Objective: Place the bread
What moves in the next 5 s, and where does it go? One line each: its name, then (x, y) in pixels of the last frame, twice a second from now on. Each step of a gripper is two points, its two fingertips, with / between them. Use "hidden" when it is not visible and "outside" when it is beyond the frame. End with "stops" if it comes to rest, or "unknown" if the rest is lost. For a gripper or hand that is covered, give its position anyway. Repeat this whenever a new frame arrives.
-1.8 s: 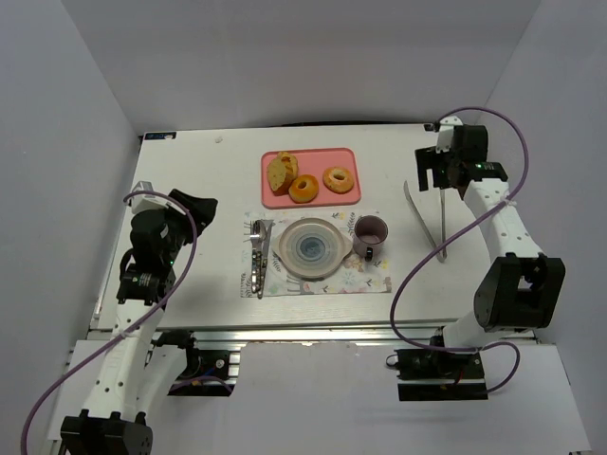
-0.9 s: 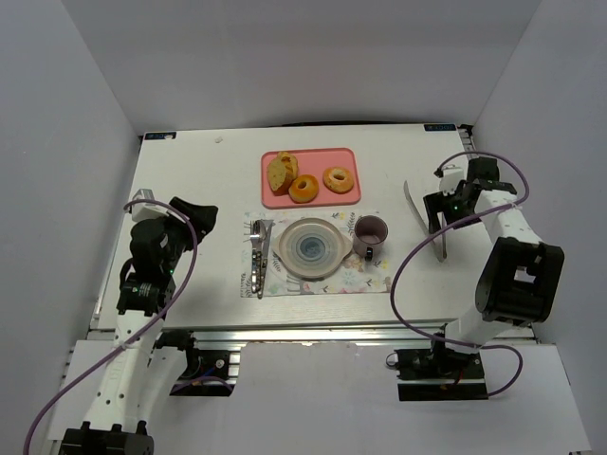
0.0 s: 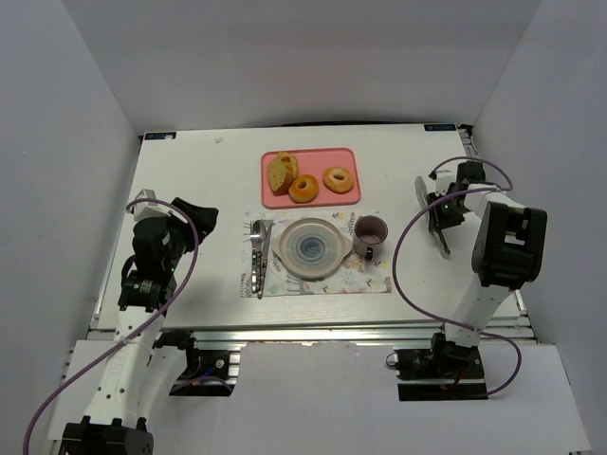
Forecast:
metal tongs: (432, 216) (419, 182) (375, 173) (347, 178) (342, 175) (336, 175) (336, 184) stops
robot's right gripper: (431, 229)/(437, 228) (427, 195)/(438, 192) (374, 178)/(383, 171) (349, 189)/(356, 183) (346, 183)/(354, 177) (340, 184)/(348, 179) (339, 193)/(348, 187) stops

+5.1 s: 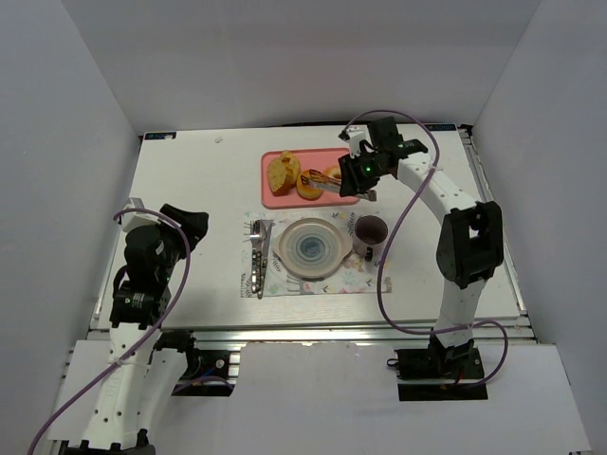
metal tongs: (338, 187) (336, 190) (336, 195) (333, 196) (331, 196) (334, 192) (340, 218) (344, 239) (342, 225) (355, 190) (350, 170)
orange bagel: (310, 185) (309, 185) (310, 184) (309, 183) (307, 182) (304, 174) (306, 204) (309, 238) stops
robot's right gripper: (340, 195)/(349, 190) (336, 198)/(345, 192) (337, 206)/(347, 198) (336, 203)/(342, 196) (339, 205)/(342, 200) (341, 193)/(344, 189) (352, 241)/(355, 238) (351, 253)/(358, 243) (347, 231)/(352, 223) (362, 192)/(368, 186) (354, 176)/(361, 172)

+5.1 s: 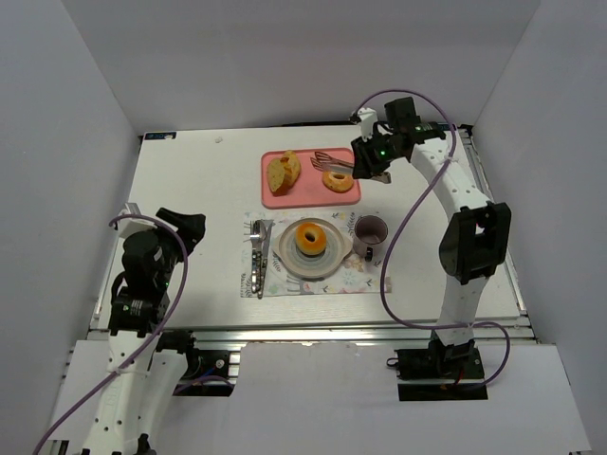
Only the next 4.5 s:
metal tongs: (348, 168) (332, 174) (326, 174) (328, 173) (360, 169) (421, 186) (424, 201) (421, 207) stops
robot's right gripper: (353, 176)/(359, 172) (335, 182)/(342, 178) (329, 183)/(336, 179) (333, 180)/(340, 177) (366, 176)/(374, 174) (426, 196)/(435, 196) (416, 219)/(437, 219) (420, 214)/(446, 213) (424, 173)/(453, 167) (417, 159)/(444, 156)

